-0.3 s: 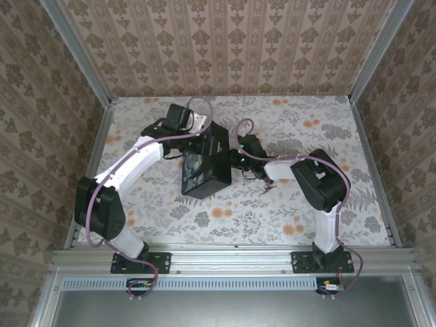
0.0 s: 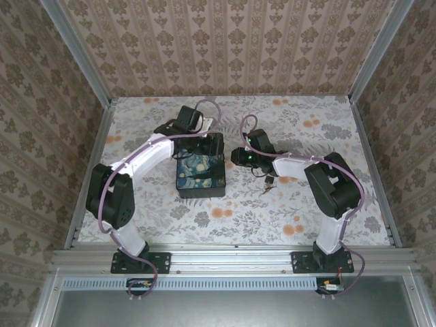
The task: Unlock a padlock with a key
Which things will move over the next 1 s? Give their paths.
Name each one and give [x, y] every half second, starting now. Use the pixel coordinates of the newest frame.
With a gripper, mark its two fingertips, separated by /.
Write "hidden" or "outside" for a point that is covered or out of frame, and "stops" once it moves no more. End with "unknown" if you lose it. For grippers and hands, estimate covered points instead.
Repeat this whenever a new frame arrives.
robot's left gripper: [214, 149]/[224, 149] [165, 137]/[187, 136] [141, 160]/[163, 161]
robot's right gripper: [232, 155]/[235, 155] [242, 146]/[262, 145] [288, 149]/[312, 151]

